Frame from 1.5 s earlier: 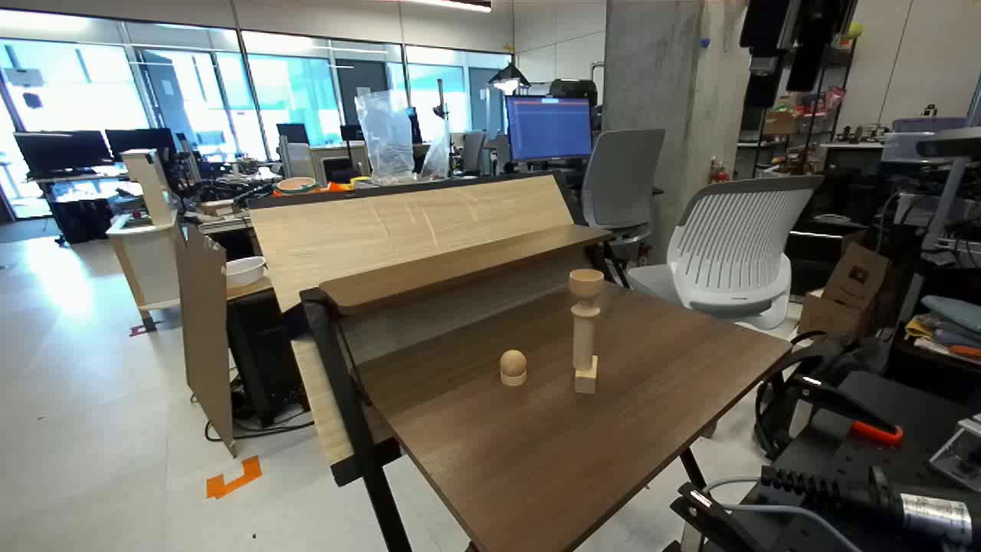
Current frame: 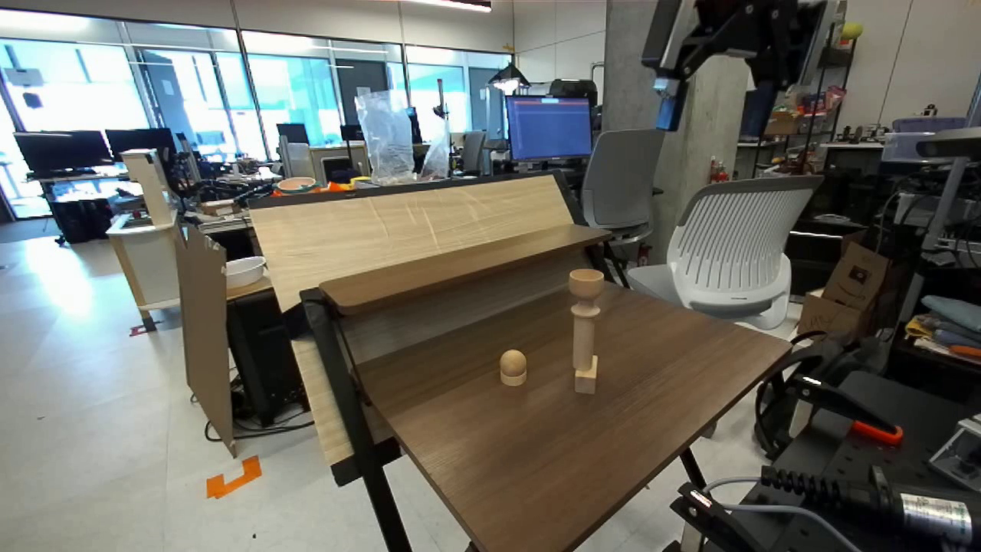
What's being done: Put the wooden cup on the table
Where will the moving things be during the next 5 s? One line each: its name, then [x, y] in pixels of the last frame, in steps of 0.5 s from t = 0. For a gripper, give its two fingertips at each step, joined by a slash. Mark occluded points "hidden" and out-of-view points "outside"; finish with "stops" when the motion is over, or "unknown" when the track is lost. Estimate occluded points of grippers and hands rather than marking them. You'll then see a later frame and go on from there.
wooden cup: [586, 291] [586, 291] [586, 291] [586, 291] [586, 291] [586, 291] [586, 291] [584, 290] [576, 288] [560, 295] [565, 345]
gripper: [747, 135]/[669, 131] [672, 175]/[593, 162] [636, 215]/[567, 202] [611, 246]/[555, 230] [601, 268]/[551, 251] [611, 276]/[561, 263] [615, 286]/[567, 272] [612, 300]/[582, 291] [594, 290]/[568, 282] [583, 303]/[554, 295] [590, 354]/[559, 344]

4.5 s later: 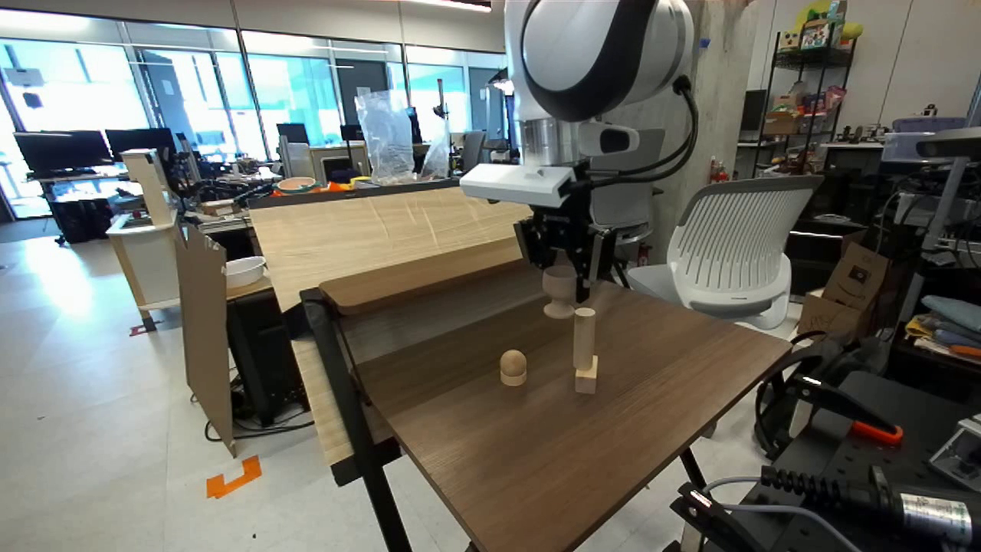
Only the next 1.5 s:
wooden cup: [559, 291] [565, 342] [566, 386] [567, 406]
gripper: [582, 300]/[554, 292] [590, 350]/[559, 341] [590, 402]/[561, 389] [587, 416]/[553, 399]

